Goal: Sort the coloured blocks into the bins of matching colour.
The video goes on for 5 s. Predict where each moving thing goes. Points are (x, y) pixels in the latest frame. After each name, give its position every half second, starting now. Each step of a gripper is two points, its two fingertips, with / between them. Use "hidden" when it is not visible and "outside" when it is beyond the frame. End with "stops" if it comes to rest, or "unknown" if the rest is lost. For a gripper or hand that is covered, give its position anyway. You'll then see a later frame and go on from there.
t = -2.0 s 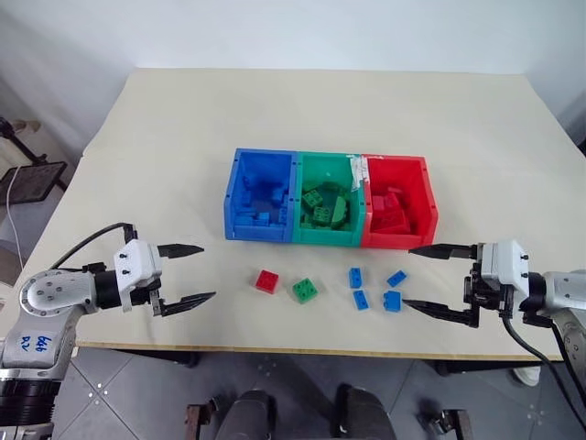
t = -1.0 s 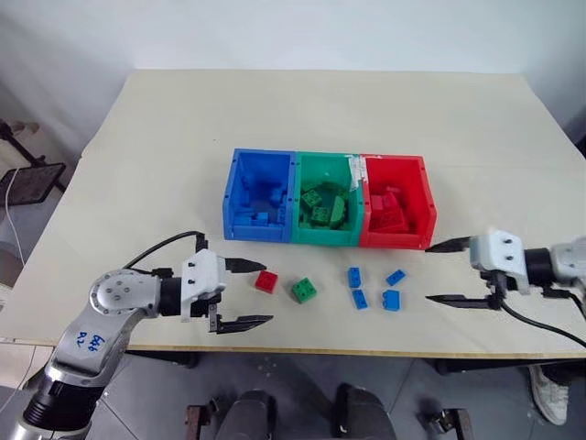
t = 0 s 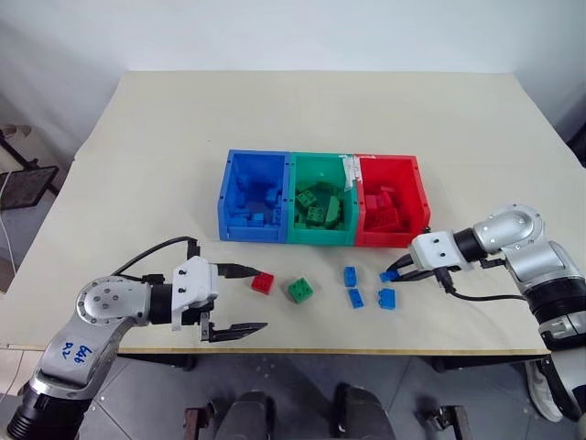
narrow blue brick: (389, 276) (334, 226) (257, 184) (266, 192) (269, 192) (278, 191) (276, 192) (266, 192) (265, 193) (270, 192) (272, 192)
square blue brick: (386, 299) (380, 297) (382, 299) (384, 298) (386, 297) (393, 300) (389, 289) (266, 179) (246, 203) (252, 203) (254, 203)
left gripper: (261, 272)/(268, 324) (224, 257)/(241, 300) (199, 252)/(221, 291) (245, 246)/(259, 291) (277, 258)/(284, 307) (273, 269)/(277, 320) (270, 265)/(277, 315) (207, 266)/(230, 303) (219, 256)/(242, 296) (278, 248)/(288, 294) (295, 258)/(299, 307)
right gripper: (386, 270)/(391, 280) (335, 217)/(332, 232) (269, 175)/(263, 196) (352, 193)/(341, 240) (432, 253)/(418, 295) (401, 272)/(398, 314) (386, 280)/(387, 299) (271, 170)/(260, 191) (272, 163)/(257, 203) (404, 243)/(395, 290) (414, 269)/(407, 314)

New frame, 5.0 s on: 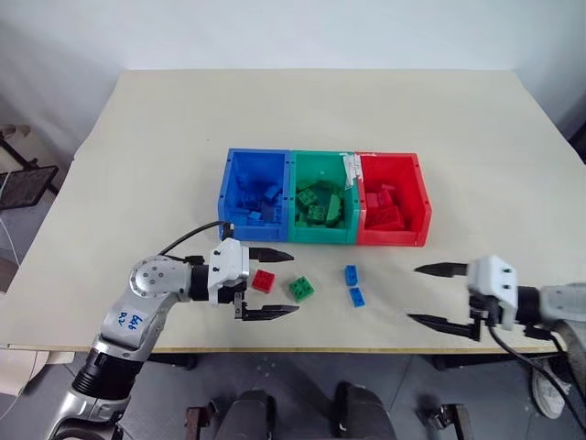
narrow blue brick: (272, 192) (274, 192) (274, 192) (272, 192) (260, 193) (261, 193) (266, 193) (268, 192) (268, 192) (266, 191) (259, 192)
square blue brick: (254, 203) (256, 202) (256, 202) (253, 202) (241, 204) (242, 204) (246, 202) (249, 201) (249, 201) (248, 200) (239, 202)
narrow blue brick: (357, 297) (358, 287) (357, 286) (348, 276) (293, 216) (241, 201) (243, 207) (245, 206) (245, 205) (244, 204) (235, 206)
narrow blue brick: (351, 275) (351, 273) (347, 268) (342, 264) (332, 262) (333, 263) (337, 264) (339, 263) (340, 264) (339, 262) (259, 179)
left gripper: (295, 258)/(299, 307) (269, 262)/(277, 309) (264, 264)/(274, 310) (256, 260)/(268, 304) (219, 249)/(239, 288) (216, 252)/(236, 292) (249, 246)/(264, 290) (268, 247)/(278, 293) (249, 258)/(259, 303) (248, 258)/(260, 302) (208, 258)/(229, 297)
right gripper: (414, 269)/(407, 314) (369, 278)/(371, 327) (350, 279)/(357, 320) (334, 270)/(333, 287) (288, 203)/(278, 223) (266, 175)/(258, 205) (347, 216)/(337, 261) (391, 257)/(380, 298) (345, 249)/(336, 287) (328, 253)/(323, 270) (251, 167)/(240, 188)

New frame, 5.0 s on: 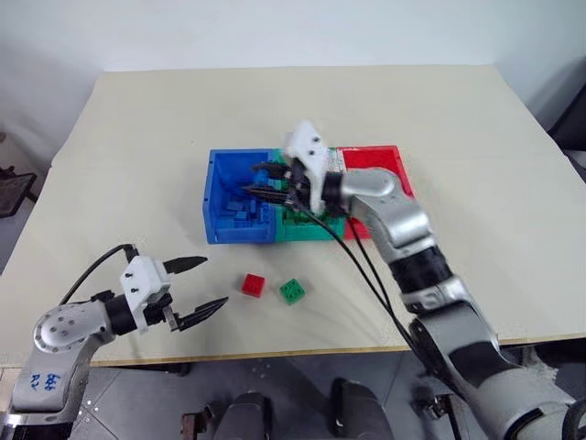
narrow blue brick: (259, 192) (259, 191) (260, 191) (270, 190) (272, 190) (277, 189) hidden (266, 191) (276, 190) stops
square blue brick: (239, 202) (240, 202) (242, 202) (253, 200) (255, 200) (260, 198) hidden hidden (257, 199) (256, 199) (253, 201)
narrow blue brick: (235, 206) (237, 206) (238, 206) (248, 204) (250, 203) (255, 203) hidden hidden (253, 203) (252, 203) (248, 205)
narrow blue brick: (259, 179) (239, 190) (236, 192) (247, 190) (248, 190) (255, 188) hidden hidden (252, 189) (251, 190) (247, 192)
square green brick: (292, 291) (292, 291) (293, 291) (301, 290) (305, 287) (326, 275) (342, 167) (325, 182) (331, 186) stops
square red brick: (253, 285) (253, 285) (255, 284) (263, 282) (265, 283) (269, 281) (271, 280) (261, 283) (266, 281) (266, 281) (258, 276)
left gripper: (208, 258)/(229, 297) (200, 250)/(224, 288) (191, 246)/(209, 285) (264, 255)/(266, 303) (320, 261)/(317, 302) (331, 263)/(331, 291) (340, 158)/(354, 180) (279, 183)/(293, 223) (188, 248)/(201, 289) (248, 255)/(269, 291) (256, 263)/(272, 282)
right gripper: (251, 167)/(240, 188) (267, 177)/(257, 218) (362, 237)/(358, 285) (389, 262)/(385, 313) (387, 280)/(386, 333) (392, 281)/(387, 332) (456, 213)/(419, 247) (406, 223)/(387, 269) (356, 256)/(362, 308) (395, 263)/(393, 311) (402, 270)/(396, 317)

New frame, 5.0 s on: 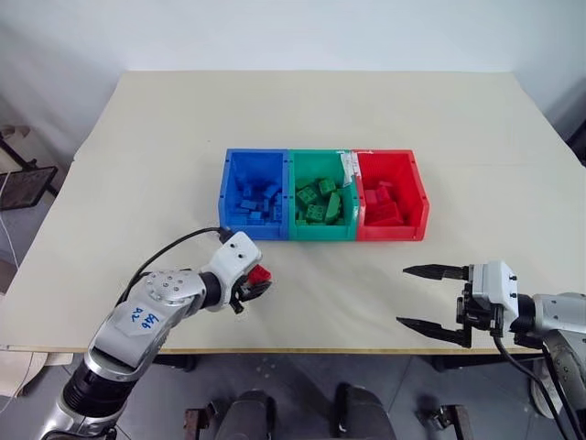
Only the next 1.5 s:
square red brick: (258, 276) (303, 247) (358, 212) (387, 190)
left gripper: (256, 263)/(272, 282) (304, 230)/(319, 253) (364, 190)/(380, 218) (378, 158)/(400, 192)
right gripper: (402, 270)/(396, 317) (433, 259)/(413, 298) (471, 246)/(435, 273) (483, 236)/(438, 259)

